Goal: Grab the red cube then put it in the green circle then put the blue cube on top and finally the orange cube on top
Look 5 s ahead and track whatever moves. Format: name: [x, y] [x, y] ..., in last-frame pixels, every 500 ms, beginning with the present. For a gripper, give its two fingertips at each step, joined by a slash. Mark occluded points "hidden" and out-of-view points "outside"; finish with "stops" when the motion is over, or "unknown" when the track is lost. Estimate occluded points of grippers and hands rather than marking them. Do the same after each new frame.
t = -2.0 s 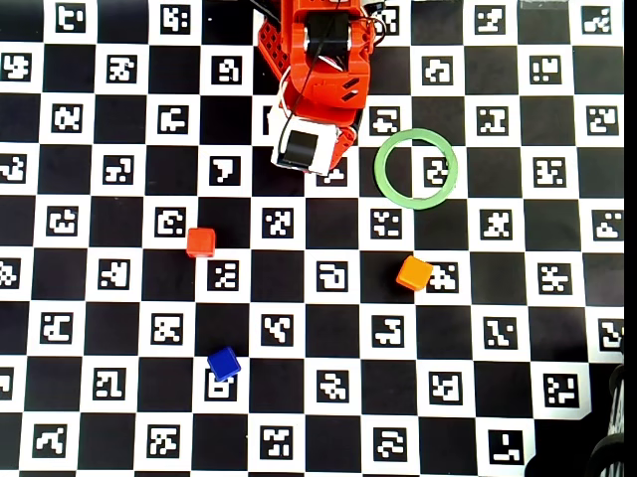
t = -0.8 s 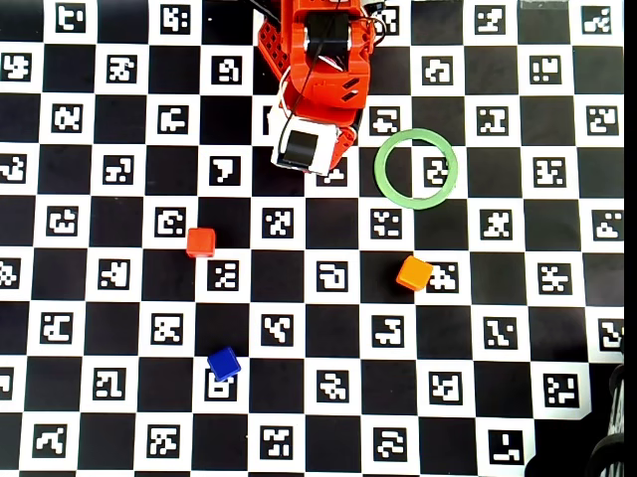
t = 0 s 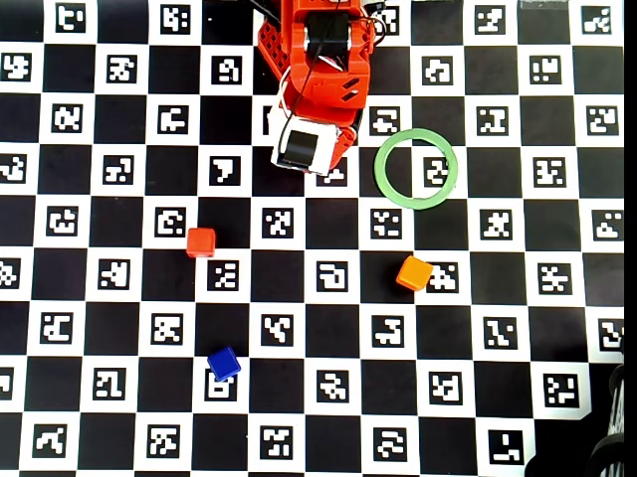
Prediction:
red robot gripper: [323, 133]/[327, 135] [324, 133]/[328, 135] [327, 129]/[331, 131] [329, 129]/[332, 131] [306, 152]/[308, 157] [260, 180]/[261, 185] [217, 207]/[216, 222] [203, 214]/[195, 273] [202, 214]/[196, 281] [205, 216]/[207, 279] [205, 226]/[207, 288]

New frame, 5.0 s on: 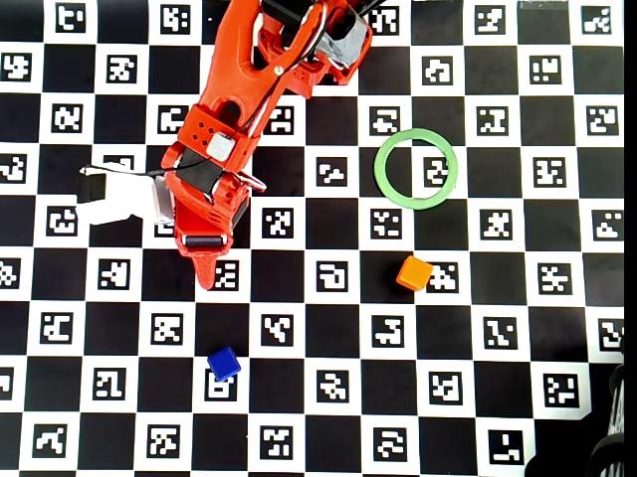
red robot gripper: [205, 226]/[207, 288] [204, 226]/[202, 288] [203, 226]/[198, 288] [202, 227]/[199, 265] [204, 220]/[201, 251] [209, 208]/[205, 239] [247, 194]/[243, 227] [323, 182]/[319, 216] [399, 168]/[397, 203] [435, 148]/[434, 182] [431, 141]/[429, 174]

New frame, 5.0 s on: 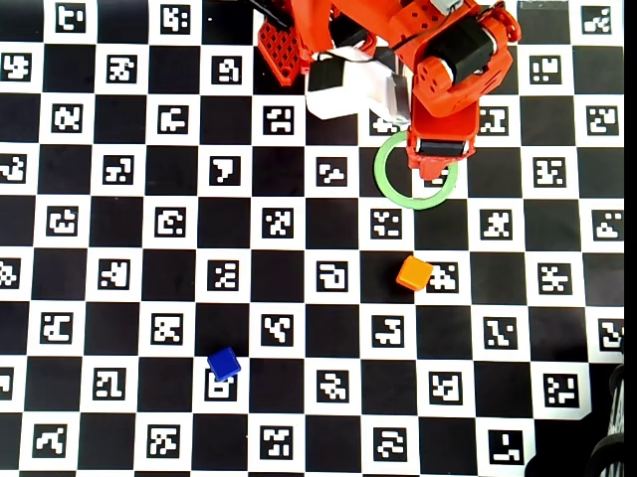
red robot gripper: [431, 141]/[429, 174] [426, 145]/[427, 178] [432, 147]/[435, 179] [438, 147]/[442, 178] [430, 151]/[432, 182] [422, 154]/[424, 184] stops

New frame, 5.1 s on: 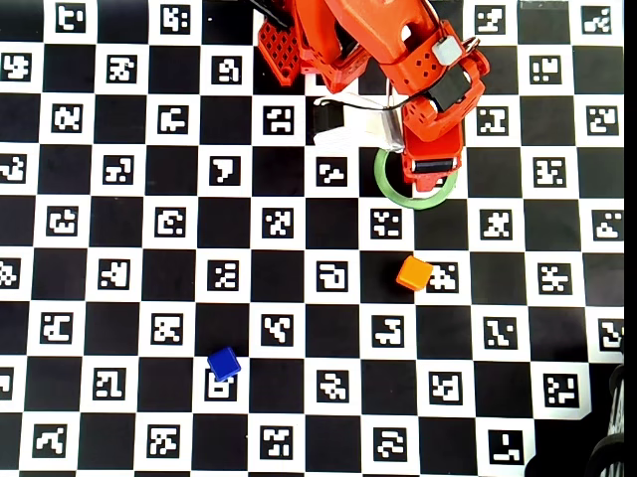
red robot gripper: [422, 154]/[424, 185] [414, 147]/[413, 195] [411, 145]/[408, 205] [410, 141]/[408, 202] [410, 145]/[410, 210] [379, 157]/[378, 225] [327, 189]/[324, 257] [283, 230]/[279, 298] [244, 293]/[236, 366] [238, 312]/[233, 382] [233, 331]/[230, 397]

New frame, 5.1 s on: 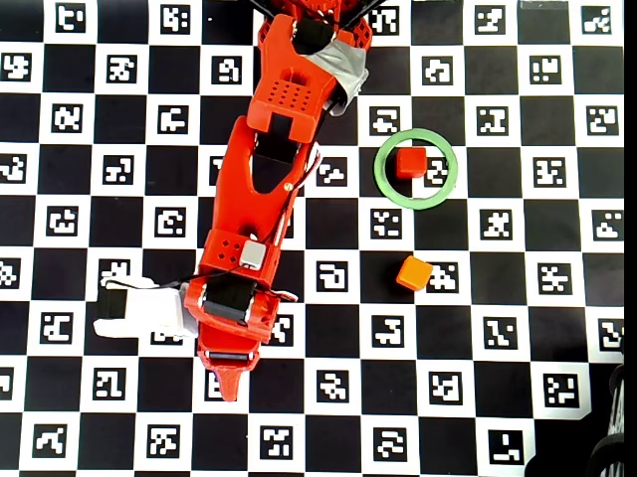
red robot gripper: [232, 335]/[229, 400] [223, 342]/[217, 407] [219, 350]/[211, 417] [219, 351]/[215, 418] [219, 352]/[224, 420] [218, 353]/[233, 421] [218, 353]/[242, 420] [218, 352]/[247, 415] [226, 350]/[245, 390] [240, 337]/[251, 366] [252, 293]/[259, 324]

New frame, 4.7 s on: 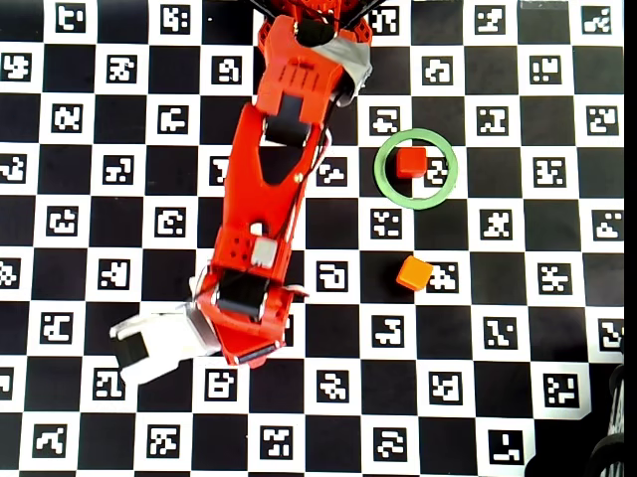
blue cube: hidden hidden [269, 231] [305, 197] [354, 174] [399, 153] [424, 146] [424, 154] [416, 149] [419, 155] [435, 150]
red robot gripper: [246, 330]/[256, 359] [256, 268]/[262, 300] [273, 216]/[272, 251] [310, 182]/[304, 217] [361, 159]/[354, 194] [405, 138]/[401, 172] [430, 131]/[428, 165] [430, 140]/[429, 173] [421, 134]/[422, 167] [422, 140]/[425, 173] [437, 135]/[442, 169]

